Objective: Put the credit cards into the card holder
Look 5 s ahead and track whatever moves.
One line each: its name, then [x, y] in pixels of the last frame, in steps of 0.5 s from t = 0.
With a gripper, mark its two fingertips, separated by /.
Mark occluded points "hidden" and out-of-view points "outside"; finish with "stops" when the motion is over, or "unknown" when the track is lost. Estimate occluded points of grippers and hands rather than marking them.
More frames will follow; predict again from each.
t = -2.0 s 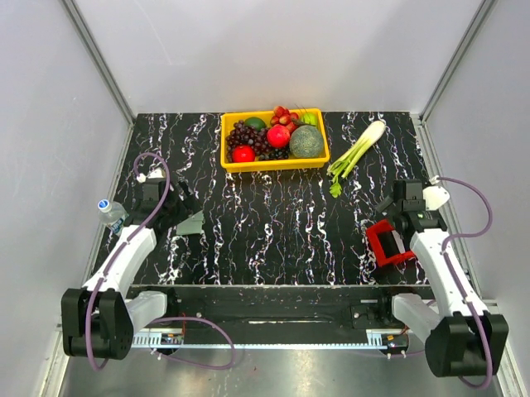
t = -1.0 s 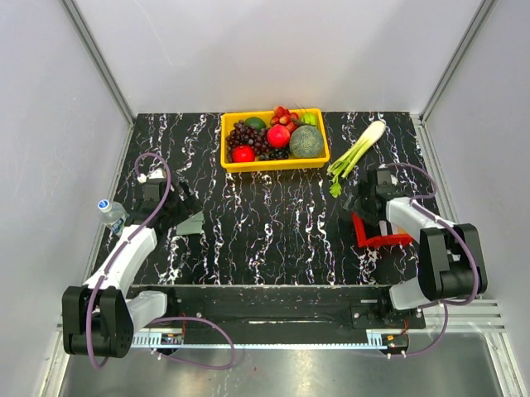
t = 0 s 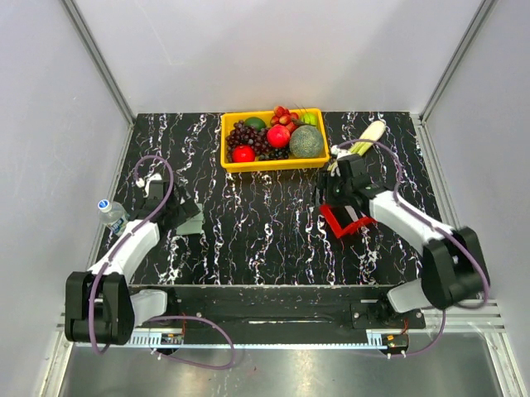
pale green card holder: [190, 219] [193, 217] [203, 210] [204, 210] [207, 209] [219, 208] [261, 223] [271, 229] [273, 230] stops
robot's left gripper: [171, 225]/[193, 211] [181, 227]/[198, 217] [219, 224]/[222, 223] [183, 222]/[204, 208] [186, 219]/[200, 211] [203, 209]/[203, 209] [248, 213]/[248, 213] [246, 216]/[262, 222] [249, 230]/[264, 226] [262, 227]/[267, 225] [264, 222]/[264, 222]
robot's right gripper: [312, 200]/[329, 200] [288, 206]/[303, 205] [277, 219]/[290, 219] [266, 212]/[279, 211] [265, 216]/[278, 216] [268, 218]/[282, 217] [279, 218]/[294, 215] [286, 225]/[302, 222] [280, 227]/[293, 225] [278, 230]/[286, 229] [278, 231]/[289, 230]

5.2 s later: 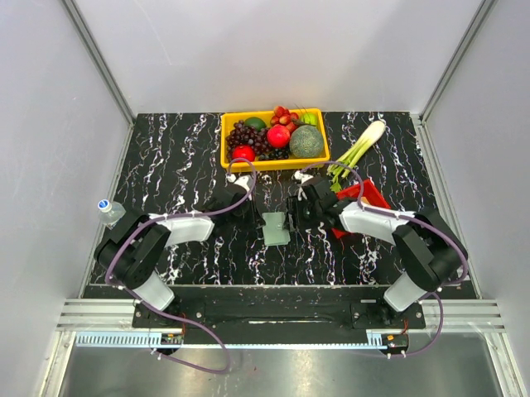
red plastic bin of cards: [359, 208] [359, 208] [359, 208] [359, 208] [359, 208] [355, 210] [351, 212] [355, 210] [355, 210] [353, 212] [350, 216]
robot's left gripper: [263, 222]/[263, 222] [264, 223]/[264, 223] [262, 225]/[262, 225] [259, 226]/[259, 226] [250, 226]/[254, 226] [234, 219]/[256, 219] [265, 199]/[287, 201] [297, 212]/[317, 213] [309, 215]/[327, 214] [315, 214]/[330, 213] [321, 211]/[327, 210]
robot's right gripper: [284, 227]/[297, 224] [272, 229]/[284, 225] [276, 227]/[280, 226] [280, 224]/[280, 224] [298, 227]/[298, 227] [304, 211]/[318, 211] [337, 198]/[349, 200] [338, 199]/[349, 201] [339, 210]/[350, 212] [336, 210]/[339, 211] [332, 210]/[333, 211]

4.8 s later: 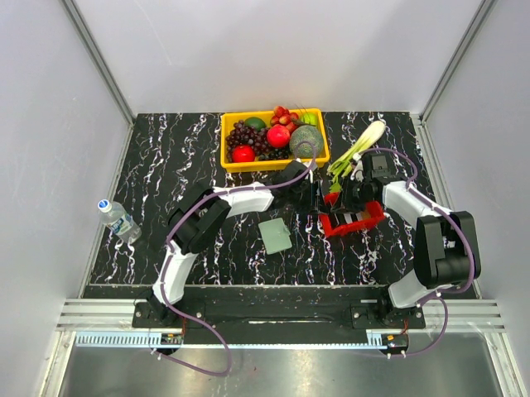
red plastic bin of cards: [351, 213] [349, 218] [349, 218] [347, 218] [345, 218] [344, 218] [344, 218] [344, 218] [342, 218] [342, 215] [341, 214]
robot's right gripper: [332, 210]/[333, 210] [333, 211]/[333, 211] [332, 210]/[332, 210] [328, 209]/[328, 209] [326, 209]/[326, 209] [325, 209]/[325, 209] [323, 209]/[323, 209] [328, 210]/[328, 210] [327, 210]/[339, 215] [319, 207]/[330, 214] [319, 210]/[330, 215]

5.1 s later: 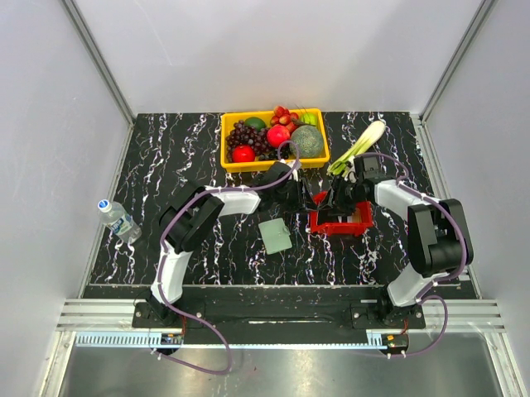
red plastic bin of cards: [340, 213] [341, 214] [342, 216] [342, 217] [341, 217] [343, 218] [343, 220] [339, 221] [333, 219] [331, 214] [330, 212]
robot's left gripper: [312, 210]/[318, 209] [311, 210]/[316, 209] [312, 210]/[317, 209] [304, 219]/[304, 219] [310, 214]/[322, 213] [305, 218]/[320, 215] [313, 216]/[322, 213] [316, 215]/[322, 213] [304, 211]/[310, 210] [302, 206]/[308, 205] [299, 205]/[305, 204]
robot's right gripper: [319, 209]/[327, 213] [321, 210]/[321, 210] [331, 212]/[339, 214] [338, 214]/[350, 217] [335, 215]/[347, 219] [334, 215]/[346, 218] [334, 217]/[346, 220] [333, 216]/[345, 219] [330, 211]/[340, 214] [318, 214]/[328, 216] [319, 210]/[319, 210]

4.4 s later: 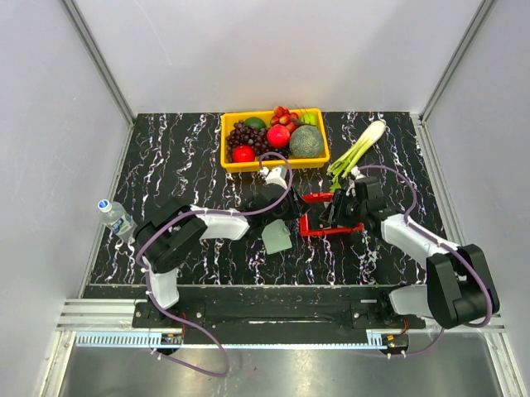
robot's right gripper: [321, 217]/[331, 220] [319, 212]/[320, 212] [315, 211]/[315, 211] [309, 211]/[313, 212] [307, 214]/[308, 214] [319, 211]/[325, 211] [323, 211]/[330, 212] [317, 201]/[323, 202] [315, 205]/[317, 205] [310, 205]/[310, 205] [309, 207]/[310, 207]

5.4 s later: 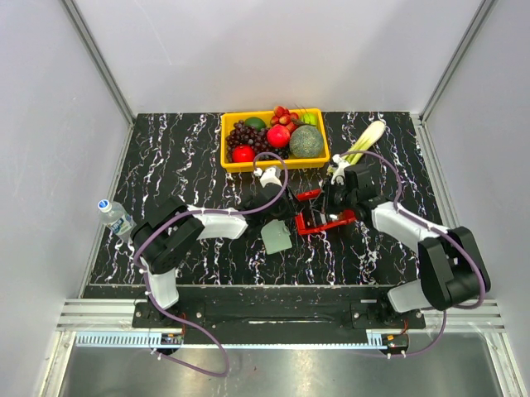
robot's right gripper: [311, 207]/[311, 207] [321, 201]/[321, 201] [314, 210]/[326, 210] [306, 221]/[320, 217] [304, 228]/[318, 219] [306, 233]/[319, 224] [306, 227]/[309, 225] [314, 212]/[314, 212] [319, 213]/[319, 213] [306, 220]/[308, 219] [306, 220]/[306, 220]

